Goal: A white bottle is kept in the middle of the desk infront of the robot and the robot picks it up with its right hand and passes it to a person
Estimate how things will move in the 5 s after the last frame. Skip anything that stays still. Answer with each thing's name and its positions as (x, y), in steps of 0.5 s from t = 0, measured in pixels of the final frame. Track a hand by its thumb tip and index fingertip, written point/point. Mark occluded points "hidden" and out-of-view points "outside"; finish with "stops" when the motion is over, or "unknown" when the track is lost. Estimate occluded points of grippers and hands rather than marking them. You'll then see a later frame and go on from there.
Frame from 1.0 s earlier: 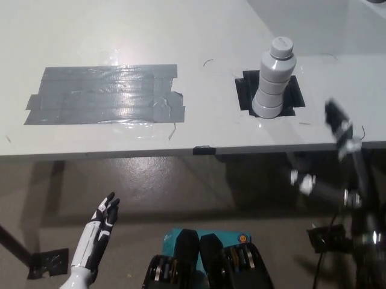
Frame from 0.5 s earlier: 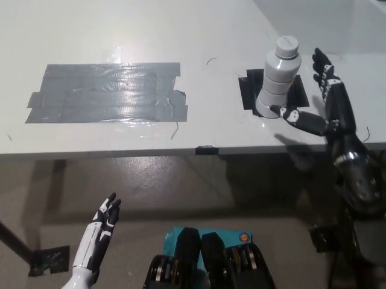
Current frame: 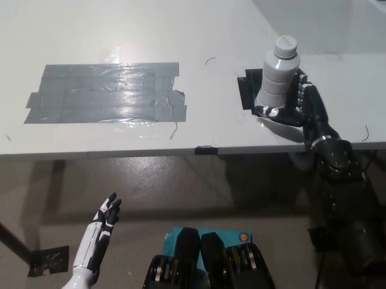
white bottle: (277, 79) (274, 76) (280, 70) (270, 65) (224, 47) (220, 65) (204, 41) hidden hidden hidden hidden
left robot hand: (119, 200)/(115, 193) (120, 200)/(115, 193) (122, 193)/(116, 187) (121, 192)/(116, 185) (121, 185)/(116, 179) (121, 197)/(117, 178) (124, 194)/(118, 175) (123, 193)/(118, 175) (125, 198)/(118, 181) (130, 190)/(121, 172) (133, 187)/(124, 168)
right robot hand: (256, 109)/(297, 70) (250, 101)/(288, 74) (261, 82)/(294, 73) (251, 78)/(285, 68) (207, 60)/(239, 48) (205, 79)/(235, 63) (194, 83)/(224, 55) (189, 76)/(218, 27) (218, 126)/(258, 80) (261, 183)/(298, 142) (279, 209)/(311, 170)
human hand: outside outside outside outside (228, 1)/(206, 8) (224, 31)/(205, 34) (204, 1)/(186, 2) outside outside outside outside

